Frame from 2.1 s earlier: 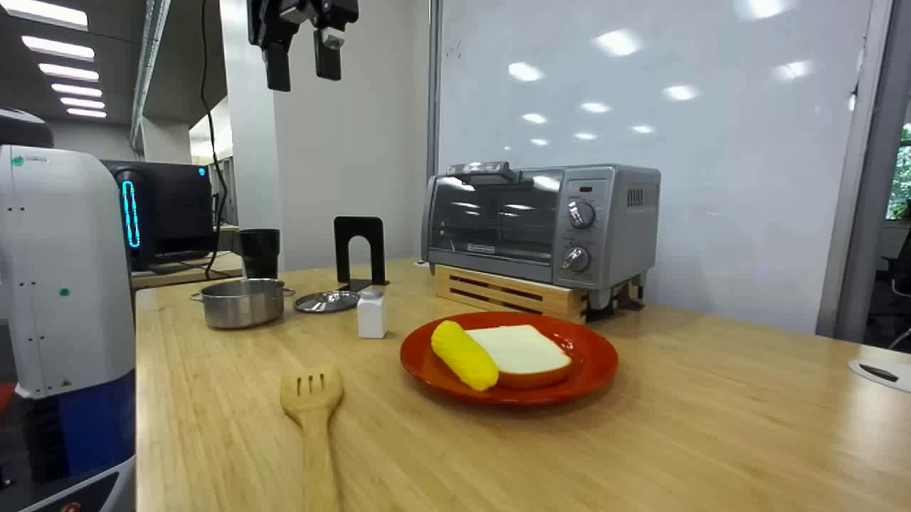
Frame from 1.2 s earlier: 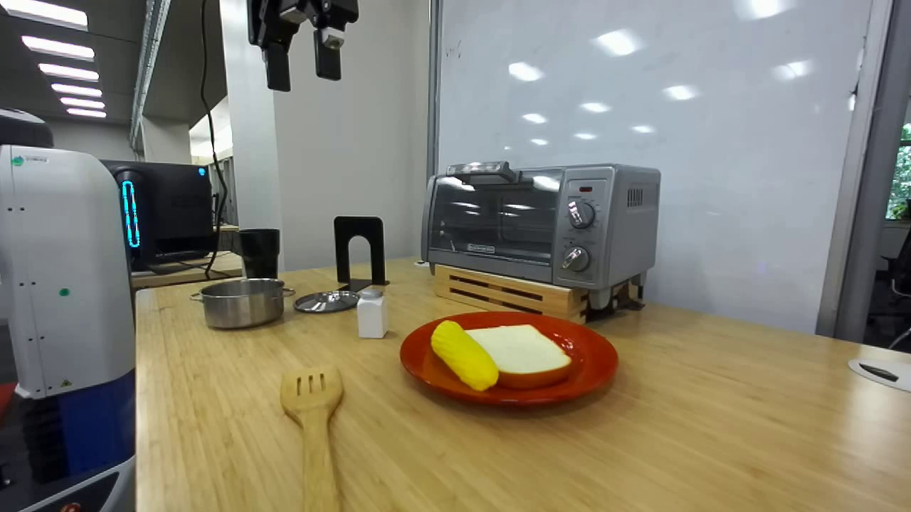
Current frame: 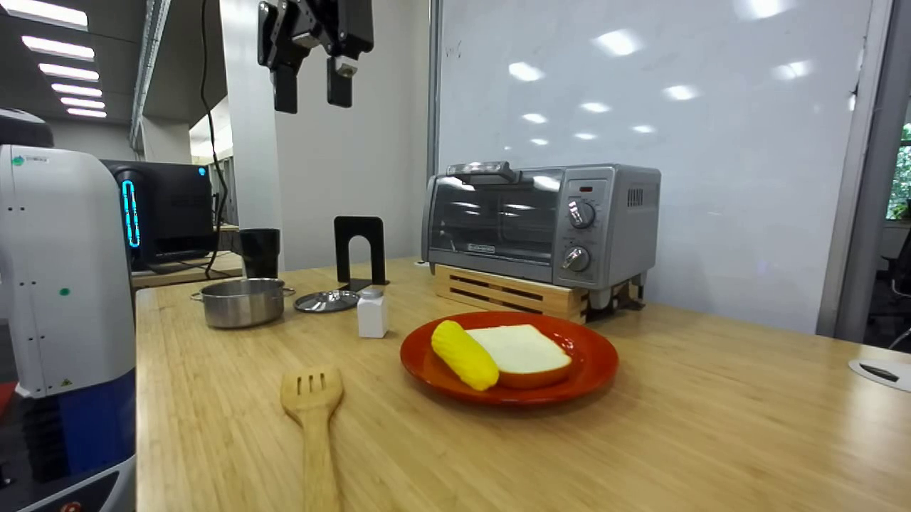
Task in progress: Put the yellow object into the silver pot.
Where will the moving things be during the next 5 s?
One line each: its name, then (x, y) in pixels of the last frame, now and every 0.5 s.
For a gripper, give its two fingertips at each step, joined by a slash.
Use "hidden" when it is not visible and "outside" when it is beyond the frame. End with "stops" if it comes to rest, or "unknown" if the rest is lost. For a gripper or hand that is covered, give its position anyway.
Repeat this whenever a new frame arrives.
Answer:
gripper: (341, 105)/(290, 112) (367, 180)/(297, 179) (394, 215)/(313, 217) (396, 213)/(314, 215) (458, 222)/(364, 236) (502, 266)/(418, 277) (507, 292)/(435, 304) (504, 299)/(433, 309) (493, 301)/(427, 314) (484, 322)/(416, 337) (478, 344)/(422, 359)

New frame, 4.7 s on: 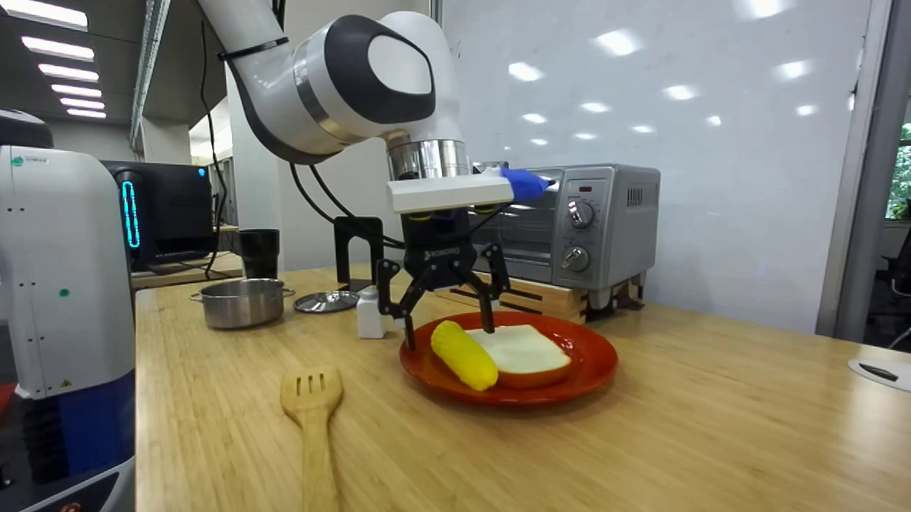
yellow toy corn: (464, 356) (451, 348) (429, 324) (381, 264) (345, 244) (334, 257) (319, 263) (271, 269) (263, 270) (269, 275) (274, 278)
red plate: (508, 357) (497, 355) (488, 354) stops
slice of white bread: (517, 354) (505, 352) (497, 351) stops
gripper: (485, 331)/(416, 347) (466, 350)/(428, 361) (439, 325)/(414, 334) (385, 260)/(366, 268) (349, 242)/(333, 249) (337, 261)/(323, 267) (324, 264)/(310, 269) (279, 272)/(262, 275) (271, 273)/(254, 275) (277, 274)/(262, 277) (281, 284)/(268, 286)

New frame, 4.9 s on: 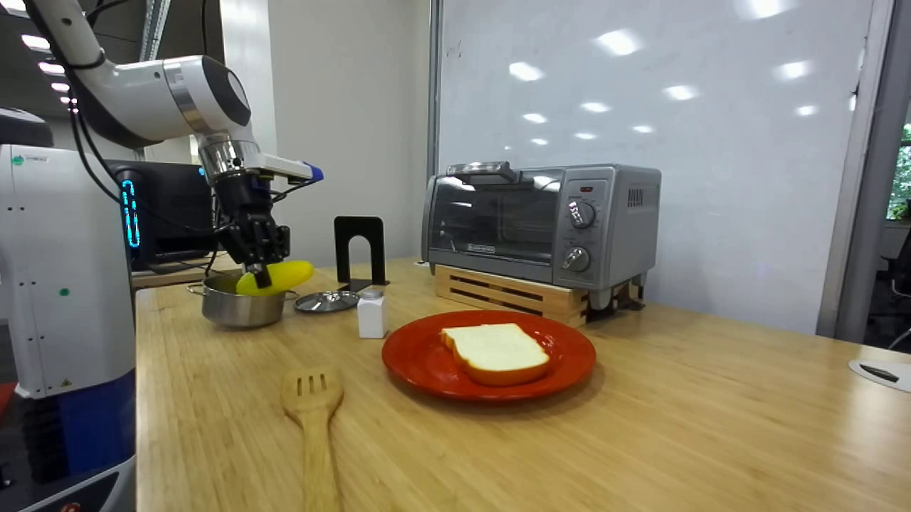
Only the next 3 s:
yellow toy corn: (275, 279) (272, 276) (262, 278) (252, 280) stops
gripper: (280, 282)/(267, 285) (283, 286)/(270, 288) (254, 286)/(221, 292) (254, 265)/(214, 274) (262, 192)/(213, 200) (318, 108)/(258, 119) (406, 99)/(330, 110)

